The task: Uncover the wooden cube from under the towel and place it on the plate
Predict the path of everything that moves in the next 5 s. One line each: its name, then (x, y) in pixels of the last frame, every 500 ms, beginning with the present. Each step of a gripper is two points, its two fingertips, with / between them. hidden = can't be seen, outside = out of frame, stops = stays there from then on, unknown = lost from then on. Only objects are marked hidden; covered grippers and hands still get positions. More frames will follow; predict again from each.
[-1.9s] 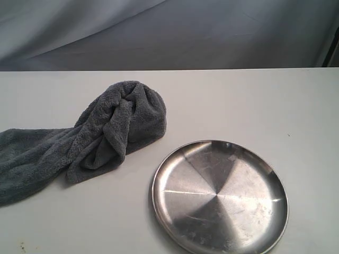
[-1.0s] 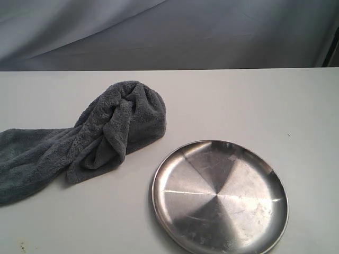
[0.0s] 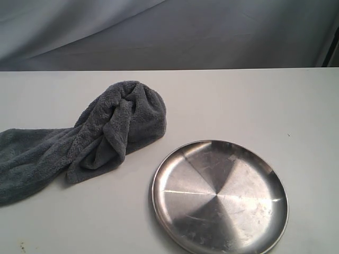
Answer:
robot's left gripper: outside (65, 36)/(65, 36) (117, 90)/(133, 110) (104, 88)/(133, 111) (117, 96)/(117, 97) (131, 94)/(131, 94) (91, 50)/(91, 50) (66, 94)/(66, 94) (136, 88)/(136, 88) (124, 62)/(151, 79) (119, 66)/(157, 86)

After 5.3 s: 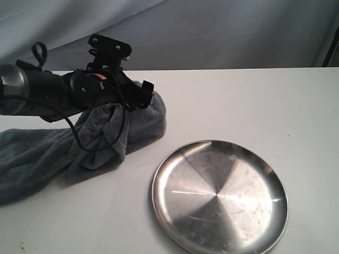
grey towel: (86, 140) (86, 139) (88, 134) (98, 113) (110, 99) (118, 85) (99, 72) (48, 115) (53, 155) (55, 172) (57, 180)
robot's left gripper: (115, 77)/(153, 90) (125, 85)/(157, 96) (141, 93)/(144, 94) (139, 49)/(142, 50) (133, 25)/(137, 26) outside outside (29, 8)/(34, 10) (37, 70)/(41, 73) (51, 102)/(55, 104) (63, 125)/(67, 126)

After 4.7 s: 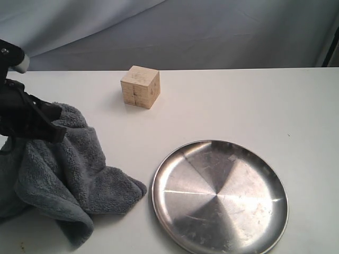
grey towel: (56, 178) (57, 182) (58, 186) (59, 189) (59, 196) (61, 195) (63, 194) (62, 192) (62, 190) stops
robot's left gripper: (56, 109)/(59, 111) (66, 132)/(70, 134) (67, 134)/(71, 136) (64, 141)/(67, 143) (74, 159)/(78, 161) (60, 150)/(93, 183) (56, 116)/(96, 146) (33, 70)/(77, 90) (52, 57)/(53, 57) (104, 40)/(104, 40) (149, 45)/(149, 45)

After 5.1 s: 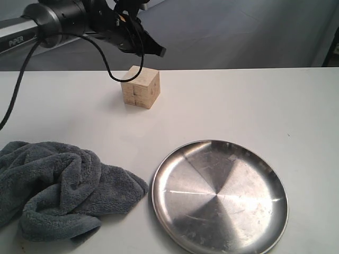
wooden cube: (140, 87) (140, 87) (140, 87) (140, 87) (140, 87) (140, 87) (140, 89) (144, 98) (160, 111) (175, 125) (196, 150)
robot's left gripper: (149, 47)/(149, 47) (132, 47)/(151, 59) (127, 50)/(159, 65) (127, 63)/(158, 78) (128, 74)/(158, 89) (130, 73)/(160, 87) (131, 77)/(157, 90) (125, 80)/(150, 95) (127, 79)/(155, 101) (162, 101)/(189, 138) (210, 133)/(239, 180)

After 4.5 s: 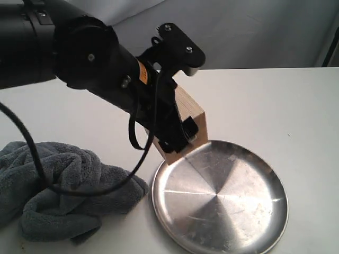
wooden cube: (175, 125) (196, 150) (217, 176) (229, 182) (229, 179) (220, 178) (218, 183) (215, 182) stops
robot's left gripper: (162, 101)/(189, 138) (210, 133)/(239, 180) (216, 161)/(241, 205) (220, 157)/(245, 200) (221, 155)/(245, 197) (212, 154)/(237, 195) (211, 161)/(235, 201) (207, 162)/(230, 203) (204, 159)/(229, 207) (207, 130)/(237, 180) (191, 93)/(231, 147)

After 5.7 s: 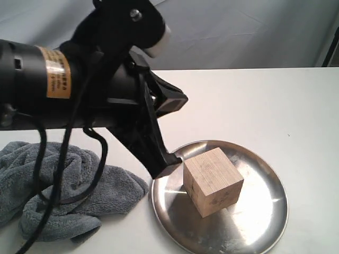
robot's left gripper: (181, 99)/(184, 103) (149, 93)/(149, 93) (129, 94)/(129, 94) (121, 91)/(121, 91) outside outside outside outside outside outside outside

